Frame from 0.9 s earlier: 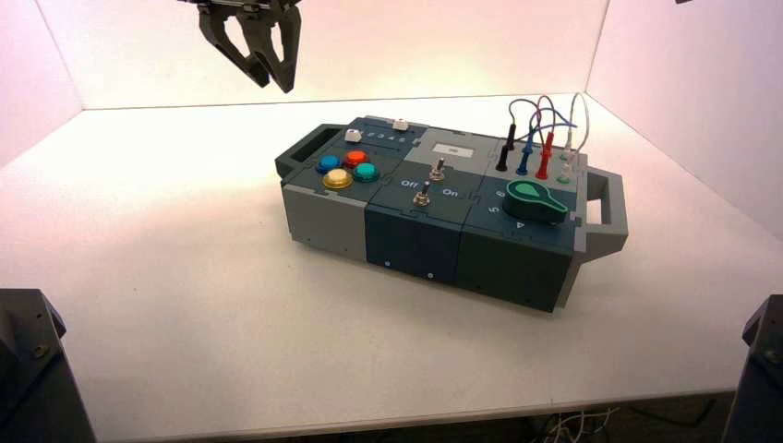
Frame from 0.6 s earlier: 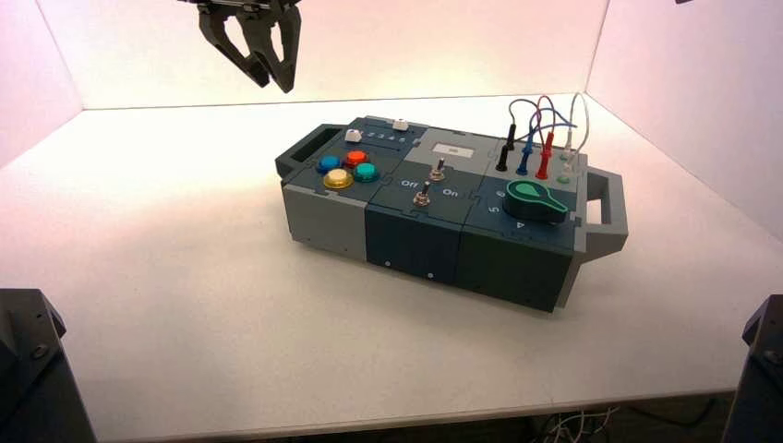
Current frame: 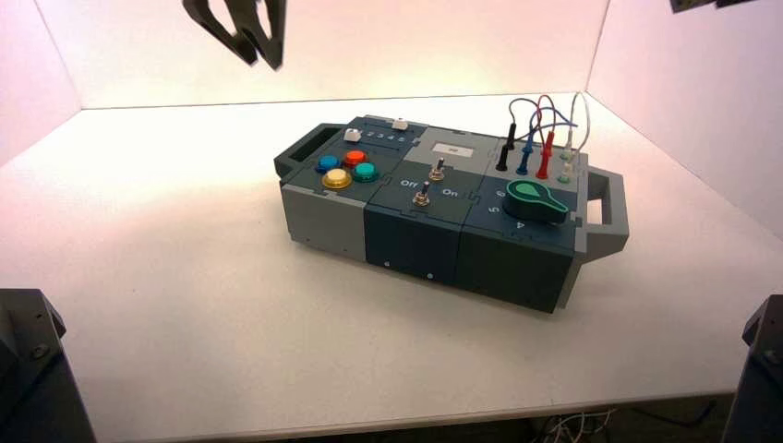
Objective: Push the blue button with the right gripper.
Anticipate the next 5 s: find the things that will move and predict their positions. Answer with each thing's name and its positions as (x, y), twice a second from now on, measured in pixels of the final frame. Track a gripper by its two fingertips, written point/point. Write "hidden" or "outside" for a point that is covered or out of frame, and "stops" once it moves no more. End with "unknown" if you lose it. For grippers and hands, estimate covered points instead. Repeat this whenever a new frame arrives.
robot's left gripper: (233, 51)/(287, 63) (204, 4)/(262, 13) outside outside outside outside outside outside outside outside outside
robot's right gripper: outside outside (468, 5)/(469, 5) (355, 85)/(356, 85) (338, 126)/(339, 126) (328, 148)/(328, 148) (326, 157)/(326, 157) (325, 157)/(326, 157) (325, 158)/(326, 158) (327, 131)/(328, 131) (358, 18)/(359, 18)

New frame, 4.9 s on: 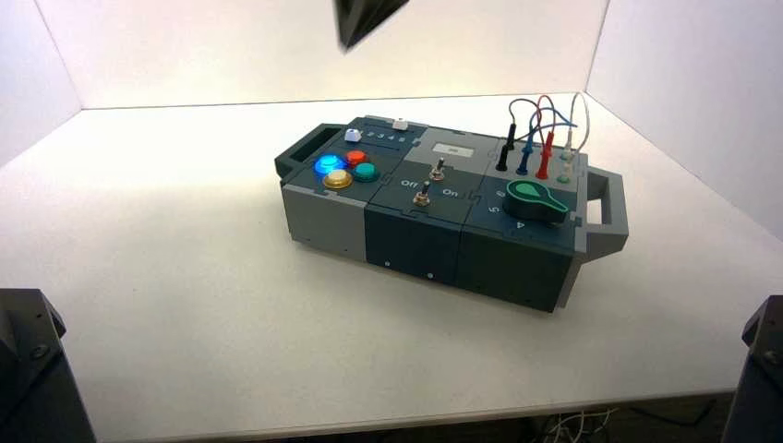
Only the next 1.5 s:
robot's right gripper: (346, 41)/(347, 40) outside outside outside

